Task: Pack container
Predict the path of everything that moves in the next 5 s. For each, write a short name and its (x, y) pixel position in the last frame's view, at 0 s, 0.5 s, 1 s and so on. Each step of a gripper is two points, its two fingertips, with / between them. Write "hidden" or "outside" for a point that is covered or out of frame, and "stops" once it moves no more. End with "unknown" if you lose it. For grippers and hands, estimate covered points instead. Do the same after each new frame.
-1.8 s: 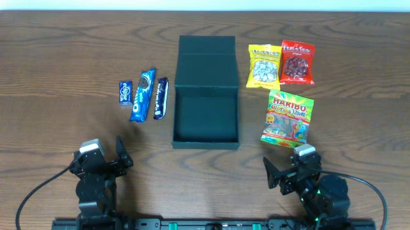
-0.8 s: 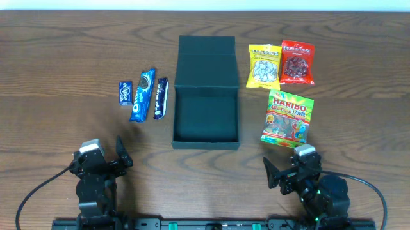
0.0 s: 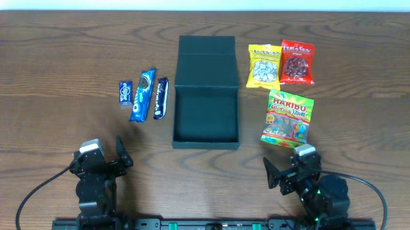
right gripper: (264, 158)/(297, 152) (264, 158)/(297, 152) (264, 158)/(297, 152) (264, 158)/(297, 152) (264, 158)/(297, 152) (264, 158)/(297, 152) (261, 157)/(290, 151) (256, 156)/(278, 149) (251, 155)/(265, 146) (258, 142)/(278, 137) (264, 128)/(291, 127)

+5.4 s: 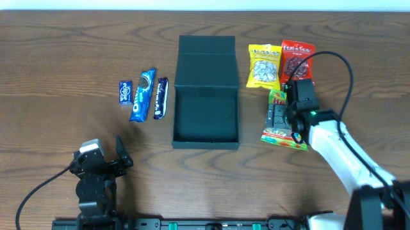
green Haribo gummy bag: (288, 119) (287, 121) (287, 122) (286, 123) (263, 100) (213, 103) (213, 113) (214, 118) stops
right gripper: (269, 117)/(301, 119) (272, 118)/(297, 121) (275, 120)/(294, 122) (277, 121)/(290, 123) (259, 109)/(270, 109) (211, 113)/(222, 111) (208, 116)/(220, 113) (203, 113)/(225, 109) (212, 114)/(243, 112) (224, 127)/(258, 124) (223, 127)/(258, 124)

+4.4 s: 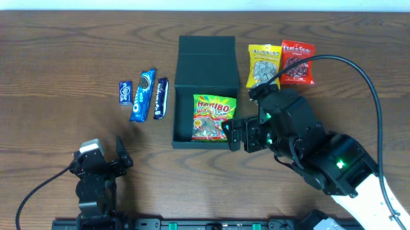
left gripper: (119, 136)/(77, 153) (121, 136)/(79, 152) (132, 134)/(87, 144) (132, 121)/(88, 129) (130, 93)/(90, 100) (150, 76)/(114, 77) (158, 83)/(127, 80) (159, 86)/(130, 84) (154, 88)/(129, 87) (151, 91)/(132, 90) (150, 93)/(136, 92)
right gripper: (224, 127)/(258, 124) (223, 129)/(258, 125) (225, 121)/(260, 118) (222, 111)/(256, 106) (220, 105)/(254, 99) (230, 105)/(264, 99) (238, 108)/(272, 101) stops

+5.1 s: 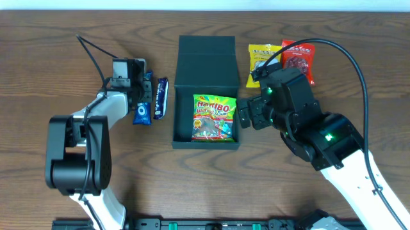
blue Oreo pack: (143, 98) (138, 89) (177, 112) (184, 117) stops
left gripper: (149, 93)/(137, 93) (144, 84)/(131, 84) (184, 107)/(170, 104) (196, 109)/(175, 106) (184, 103)/(160, 100) (166, 95)/(140, 92) (164, 94)/(136, 91) stops
right gripper: (239, 109)/(273, 102) (239, 109)/(273, 102) (239, 109)/(273, 102) (239, 109)/(273, 102) (239, 109)/(273, 102) (239, 109)/(273, 102) (239, 98)/(273, 94) (260, 82)/(288, 81) (285, 64)/(307, 68) (291, 62)/(306, 66) (292, 64)/(301, 66)

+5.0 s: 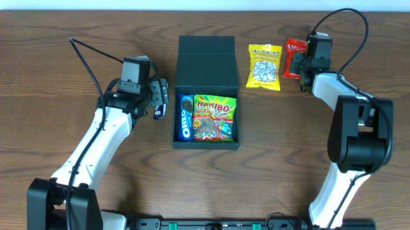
red Hacks candy bag: (299, 60) (304, 58) (271, 62) (237, 77) (218, 94) (214, 100) (213, 104) (213, 107) stops
yellow Hacks candy bag: (264, 67) (264, 67) (264, 67) (264, 67) (264, 67) (264, 67) (264, 67) (264, 67) (265, 62) (268, 57) (251, 65)
left gripper: (166, 94)/(136, 91) (163, 90)/(131, 87) (155, 88)/(118, 86) (147, 88)/(106, 88) (139, 86)/(96, 90) stops
right gripper: (292, 64)/(301, 66) (297, 62)/(306, 64) (273, 62)/(279, 60) (241, 74)/(246, 69) (219, 91)/(224, 86) (225, 86)/(236, 83) (239, 76)/(256, 75) (252, 66)/(277, 68) (258, 67)/(268, 68) (262, 64)/(271, 64) (250, 71)/(257, 69)

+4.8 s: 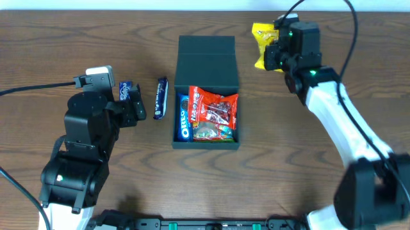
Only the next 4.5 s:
yellow Hacks candy bag: (270, 48) (223, 90) (214, 106) (205, 123) (206, 127) (208, 129) (211, 130) stops
left gripper: (137, 88)/(94, 91) (137, 88)/(94, 91) (137, 88)/(94, 91) (137, 88)/(94, 91) (137, 88)/(94, 91) (137, 88)/(94, 91) (137, 88)/(94, 91) (138, 89)/(94, 93) (154, 101)/(119, 98) (167, 102)/(143, 100)
right gripper: (266, 58)/(274, 59) (225, 90)/(231, 84) (217, 99)/(225, 90) (209, 107)/(220, 95) (207, 113)/(218, 102) (207, 118)/(216, 108) (206, 124)/(214, 114) (206, 125)/(214, 116) (200, 106)/(211, 90) (217, 96)/(230, 75)

